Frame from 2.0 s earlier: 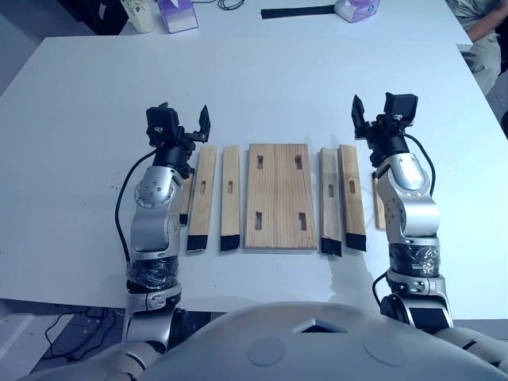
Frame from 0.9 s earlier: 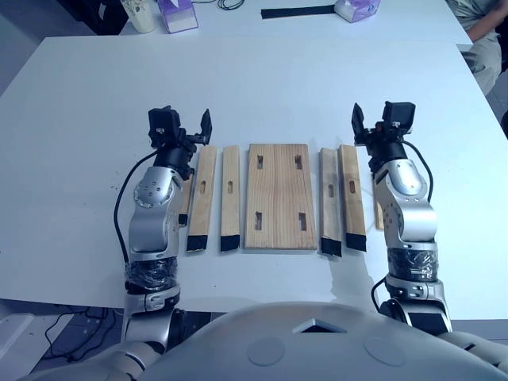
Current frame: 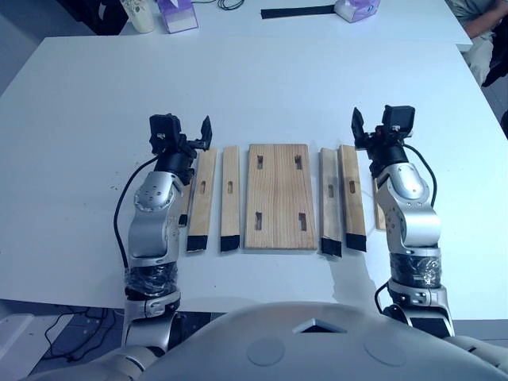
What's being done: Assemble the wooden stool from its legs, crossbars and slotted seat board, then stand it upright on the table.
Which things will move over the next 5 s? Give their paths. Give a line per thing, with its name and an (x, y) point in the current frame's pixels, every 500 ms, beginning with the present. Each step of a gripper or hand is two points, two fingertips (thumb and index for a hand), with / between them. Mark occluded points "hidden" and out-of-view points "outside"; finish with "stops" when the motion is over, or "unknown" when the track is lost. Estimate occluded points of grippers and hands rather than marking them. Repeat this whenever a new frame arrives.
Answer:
short wooden crossbar with two black ends: (185, 197) (183, 197) (184, 196) (180, 194) (174, 191) (161, 127) (250, 99) (315, 110) (316, 126) (325, 141) (344, 155)
left gripper: (170, 113)/(208, 116) (157, 191)/(192, 204) (156, 196)/(189, 208) (158, 194)/(186, 203) (160, 192)/(178, 197) (150, 135)/(166, 138) (229, 112)/(241, 126) (287, 123)/(297, 144) (291, 134)/(301, 156) (287, 142)/(297, 162) (271, 142)/(282, 161)
right gripper: (356, 107)/(387, 105) (380, 134)/(413, 138) (380, 129)/(412, 132) (377, 130)/(410, 133) (376, 131)/(408, 134) (388, 106)/(421, 105) (358, 93)/(367, 73) (325, 105)/(318, 77) (308, 125)/(304, 104) (306, 143)/(304, 127) (328, 160)/(326, 144)
human hand: outside outside outside outside (492, 68)/(489, 79) (485, 69)/(481, 78) (489, 64)/(484, 71) (489, 60)/(484, 67) (482, 60)/(477, 67) (476, 60)/(472, 68) (474, 61)/(470, 68)

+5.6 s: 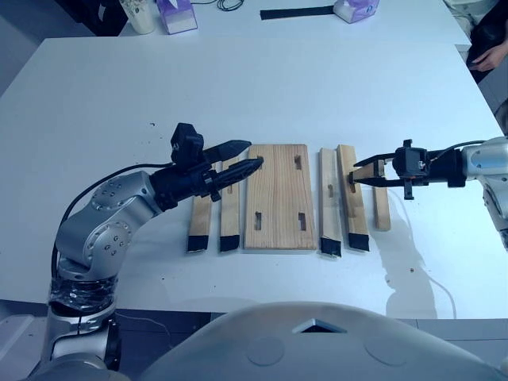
short wooden crossbar with two black ends: (367, 172) (366, 178) (367, 181) (361, 182) (369, 183) stops
wooden leg with black tip: (352, 198) (353, 198) (356, 206) stops
left gripper: (252, 143)/(264, 160) (252, 141)/(265, 159) (256, 144)/(268, 162) (258, 147)/(269, 165) (256, 148)/(267, 166) (251, 144)/(263, 161) (248, 140)/(261, 157) (246, 142)/(258, 158) (240, 147)/(253, 162) (228, 160)/(243, 173) (232, 158)/(247, 172)
right gripper: (353, 180)/(353, 165) (352, 187)/(352, 171) (353, 190)/(352, 175) (347, 200)/(346, 182) (352, 195)/(353, 172) (350, 159)/(353, 128) (336, 150)/(339, 117) (332, 184)/(332, 152) (343, 211)/(341, 176) (355, 260)/(367, 232) (345, 229)/(371, 208)

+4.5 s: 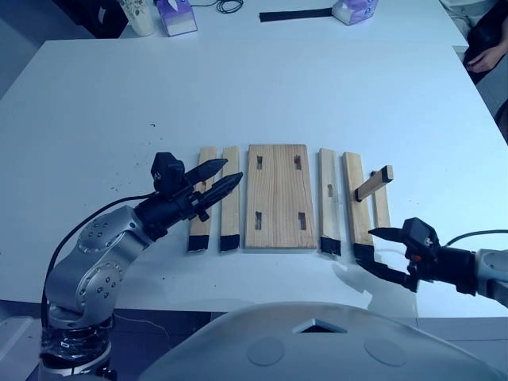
short wooden crossbar with two black ends: (373, 183) (370, 183) (365, 183) (366, 172) (380, 120) (394, 69) (401, 32) (385, 50) (368, 69) (352, 92) (284, 188)
wooden leg with black tip: (359, 207) (358, 207) (354, 206) (352, 195) (335, 153) (319, 110) (303, 79) (291, 100) (279, 120) (268, 133) (217, 199)
left gripper: (228, 160)/(243, 173) (232, 158)/(247, 172) (231, 157)/(246, 170) (233, 154)/(247, 168) (241, 135)/(253, 154) (249, 117)/(259, 139) (257, 104)/(267, 128) (266, 115)/(281, 135) (274, 126)/(295, 142) (271, 133)/(294, 149) (232, 198)/(245, 217)
right gripper: (355, 260)/(367, 232) (345, 229)/(371, 208) (341, 231)/(369, 213) (345, 223)/(372, 204) (342, 194)/(364, 170) (339, 164)/(356, 136) (335, 143)/(347, 112) (328, 158)/(338, 126) (321, 173)/(328, 140) (321, 189)/(320, 154) (359, 175)/(368, 149)

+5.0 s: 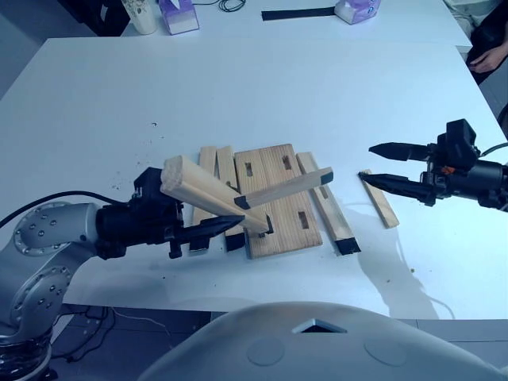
short wooden crossbar with two black ends: (284, 188) (275, 198) (272, 203) (271, 208) (275, 212) (278, 210) (278, 193) stops
wooden leg with black tip: (217, 199) (216, 210) (212, 212) (210, 214) (215, 218) (221, 214) (224, 191) stops
wooden leg with black tip: (202, 198) (202, 198) (202, 198) (202, 198) (202, 198) (203, 199) (203, 199) (203, 199) (202, 199) (194, 198) (183, 195)
slotted wooden seat board: (275, 201) (275, 201) (274, 203) (273, 205) (273, 204) (273, 197) (274, 185) stops
left gripper: (232, 198)/(245, 217) (229, 205)/(240, 224) (226, 208)/(236, 228) (227, 210)/(234, 232) (232, 214)/(238, 235) (237, 210)/(240, 229) (238, 187)/(240, 209) (224, 181)/(228, 207) (187, 184)/(202, 204) (179, 206)/(206, 219) (164, 199)/(187, 209)
right gripper: (359, 175)/(368, 149) (357, 175)/(367, 149) (357, 179)/(366, 153) (356, 181)/(366, 155) (353, 181)/(364, 155) (350, 181)/(360, 155) (346, 180)/(356, 154) (346, 181)/(357, 155) (353, 187)/(366, 163) stops

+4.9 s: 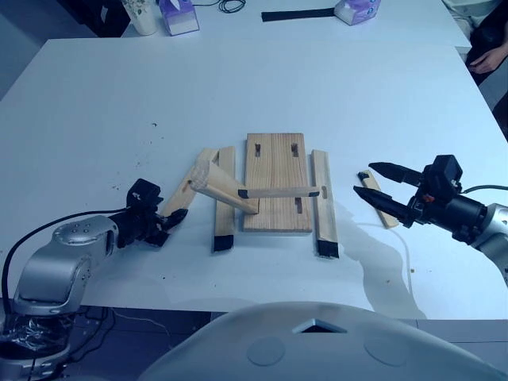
wooden leg with black tip: (183, 195) (179, 192) (156, 44) (225, 47) (294, 51) (332, 64) (349, 83) (366, 102) (367, 140) (356, 170) (350, 180)
left gripper: (164, 199)/(188, 210) (164, 198)/(182, 206) (140, 75)/(164, 82) (194, 75)/(216, 95) (248, 75)/(268, 108) (252, 71)/(272, 108) (222, 65)/(243, 100) (191, 59)/(215, 91) (196, 122)/(210, 154) (206, 166)/(214, 200) (205, 165)/(213, 200)
right gripper: (352, 187)/(368, 164) (356, 176)/(371, 155) (365, 146)/(383, 125) (344, 119)/(353, 83) (323, 91)/(322, 42) (320, 90)/(318, 41) (330, 107)/(331, 66) (340, 124)/(344, 92) (340, 158)/(344, 131) (331, 186)/(333, 160) (326, 195)/(328, 170)
human hand: (470, 64)/(469, 69) (470, 64)/(469, 69) (471, 62)/(470, 68) outside outside outside outside outside outside (435, 5)/(433, 10) (442, 4)/(439, 4)

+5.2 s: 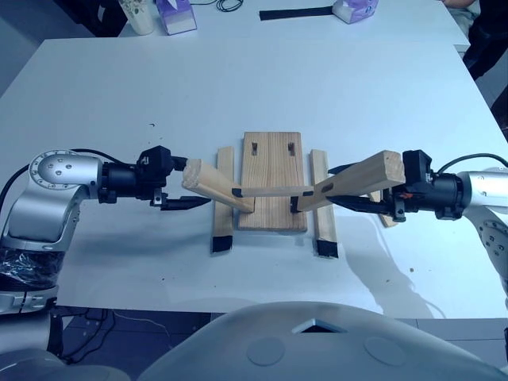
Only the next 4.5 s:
short wooden crossbar with two black ends: (273, 191) (277, 186) (283, 187) (290, 193) (293, 194) (292, 198) (287, 204) (284, 203) stops
wooden leg with black tip: (217, 187) (223, 183) (228, 186) (235, 194) (238, 195) (237, 202) (232, 214) (229, 214) stops
wooden leg with black tip: (349, 182) (352, 175) (352, 175) (352, 179) (353, 182) (351, 185) (346, 188) (342, 186) (339, 184) (338, 184)
slotted wooden seat board: (272, 182) (274, 178) (277, 179) (282, 183) (284, 185) (281, 188) (276, 192) (273, 191) (270, 190) (269, 190)
left gripper: (204, 164)/(212, 198) (207, 168)/(214, 204) (219, 172)/(224, 208) (236, 176)/(239, 210) (240, 175)/(243, 209) (244, 154)/(249, 187) (249, 120)/(259, 151) (295, 143)/(295, 169) (307, 180)/(303, 205) (297, 164)/(297, 183)
right gripper: (325, 198)/(328, 171) (329, 190)/(330, 165) (330, 191)/(329, 166) (330, 197)/(327, 172) (332, 202)/(327, 176) (330, 206)/(325, 180) (325, 209)/(319, 183) (322, 207)/(315, 182) (319, 206)/(312, 181) (319, 206)/(311, 181)
human hand: (446, 4)/(443, 1) outside outside (448, 8)/(450, 13) (450, 4)/(447, 6) outside outside outside outside outside

